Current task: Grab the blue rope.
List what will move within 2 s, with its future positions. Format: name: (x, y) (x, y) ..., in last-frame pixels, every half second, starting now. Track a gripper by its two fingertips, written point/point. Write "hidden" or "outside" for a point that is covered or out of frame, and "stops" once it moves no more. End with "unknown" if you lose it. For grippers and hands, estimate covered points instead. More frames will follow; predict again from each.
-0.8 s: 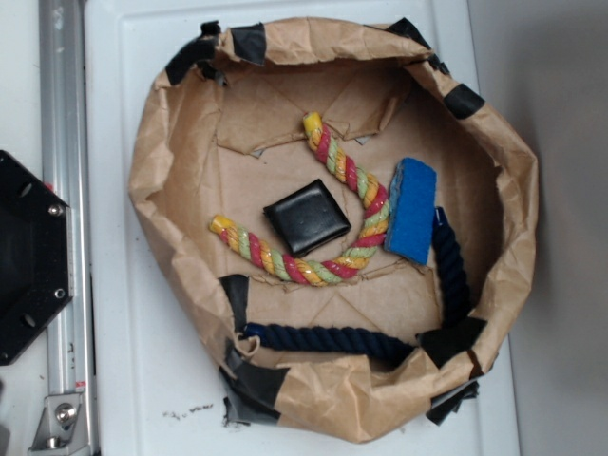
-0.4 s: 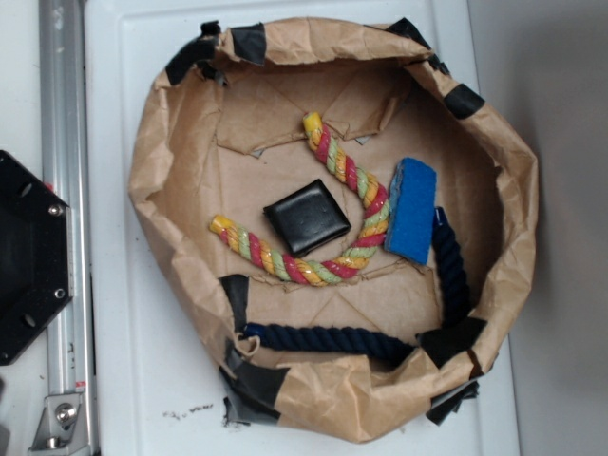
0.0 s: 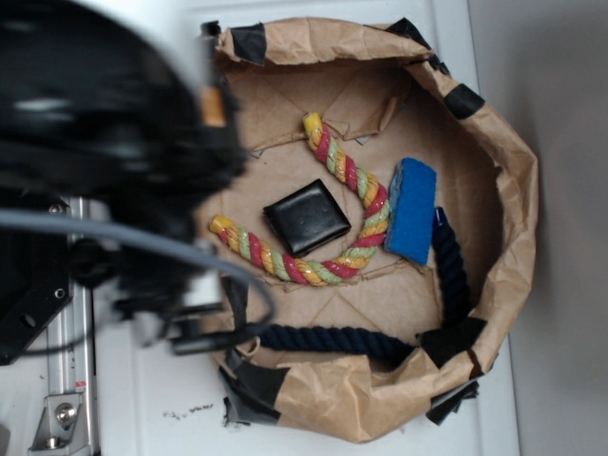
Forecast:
black robot gripper: (195, 195)/(176, 271) (325, 215)/(311, 281) (343, 242)/(323, 311) (362, 270)/(335, 341) (368, 266)/(337, 337)

